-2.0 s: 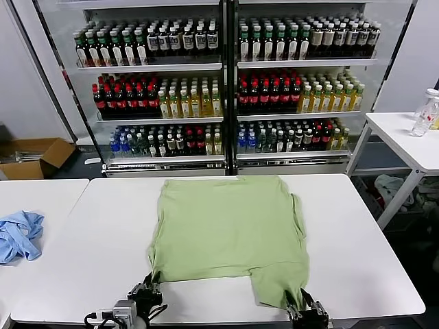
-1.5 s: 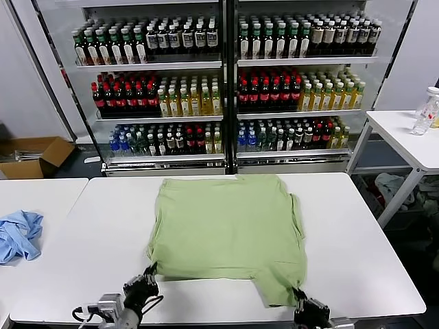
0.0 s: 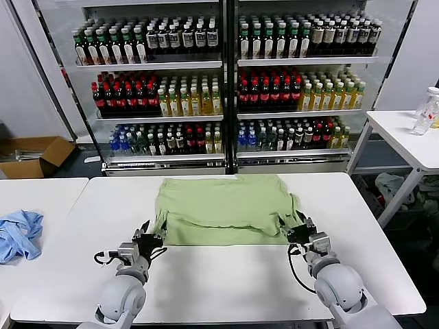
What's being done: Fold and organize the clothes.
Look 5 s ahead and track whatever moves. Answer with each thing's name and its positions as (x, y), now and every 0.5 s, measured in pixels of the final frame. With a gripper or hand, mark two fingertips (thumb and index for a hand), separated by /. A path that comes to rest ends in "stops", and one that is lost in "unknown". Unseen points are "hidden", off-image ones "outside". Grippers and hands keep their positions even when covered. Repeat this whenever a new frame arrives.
light green shirt: (228, 211) (227, 220) (227, 229) (226, 238) (225, 244) (224, 250) (223, 253) (223, 251) (223, 249) (225, 252) (225, 264)
robot's left gripper: (149, 225)/(169, 225) (156, 232)/(164, 233) (154, 252)/(156, 252) (140, 280)/(147, 281) (125, 243)/(149, 245) (137, 219)/(162, 219) (148, 216)/(163, 217) (158, 218)/(160, 218) (154, 208)/(155, 207) (157, 223)/(158, 223) (154, 241)/(162, 242)
robot's right gripper: (305, 220)/(281, 227) (297, 235)/(283, 238) (295, 253)/(293, 253) (315, 269)/(305, 271) (313, 225)/(289, 229) (283, 195)/(261, 200) (272, 196)/(256, 199) (261, 198)/(257, 199) (267, 188)/(266, 188) (285, 206)/(284, 206) (295, 244)/(288, 245)

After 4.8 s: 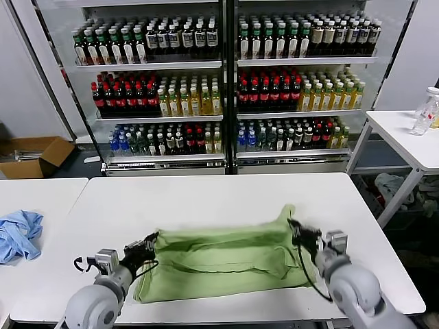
light green shirt: (225, 260) (225, 264) (224, 263) (200, 257) (171, 251) (180, 249) (187, 250) (188, 251) (188, 251) (188, 251) (185, 249)
human hand: outside outside outside outside outside (429, 201)/(422, 207) (431, 206)/(425, 213) (413, 204)/(409, 214) (408, 207)/(400, 216) (412, 208)/(400, 215) (415, 208)/(401, 214)
robot's left gripper: (158, 238)/(160, 238) (145, 251)/(163, 253) (147, 259)/(159, 259) (133, 251)/(134, 250) (91, 223)/(92, 222) (162, 223)/(164, 222) (199, 227)/(206, 225) (147, 234)/(170, 229) (141, 247)/(163, 241) (158, 247)/(166, 243) (153, 236)/(154, 235)
robot's right gripper: (291, 234)/(289, 235) (303, 252)/(287, 256) (311, 259)/(284, 265) (315, 260)/(287, 266) (316, 259)/(288, 265) (319, 259)/(291, 265) (317, 258)/(289, 264) (313, 255)/(286, 260) (314, 253)/(287, 258) stops

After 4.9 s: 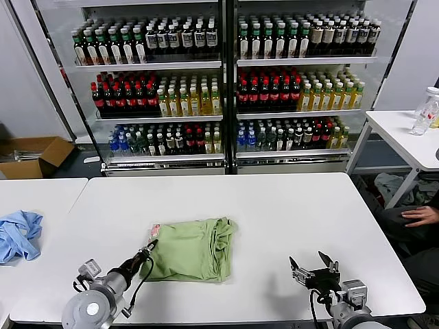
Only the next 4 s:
light green shirt: (189, 250) (146, 241) (93, 227) (138, 225) (170, 235) (171, 237) (171, 237) (174, 236) (176, 234)
human hand: (416, 208)/(402, 213) (414, 205)/(405, 215) (416, 202)/(415, 212) (424, 206)/(422, 214) (433, 206)/(432, 212) outside (435, 174)/(437, 182) outside outside
robot's left gripper: (157, 239)/(158, 238) (109, 221)/(110, 220) (73, 192)/(74, 191) (162, 203)/(163, 202) (219, 219)/(228, 215) (180, 216)/(203, 208) (121, 227)/(146, 217) (105, 233)/(131, 222) (107, 233)/(133, 223)
robot's right gripper: (317, 255)/(289, 259) (316, 246)/(287, 250) (308, 240)/(280, 246) (307, 234)/(278, 240) (302, 229)/(274, 235) (281, 225)/(255, 231) (232, 234)/(208, 241) (211, 234)/(200, 237) (235, 222)/(233, 222)

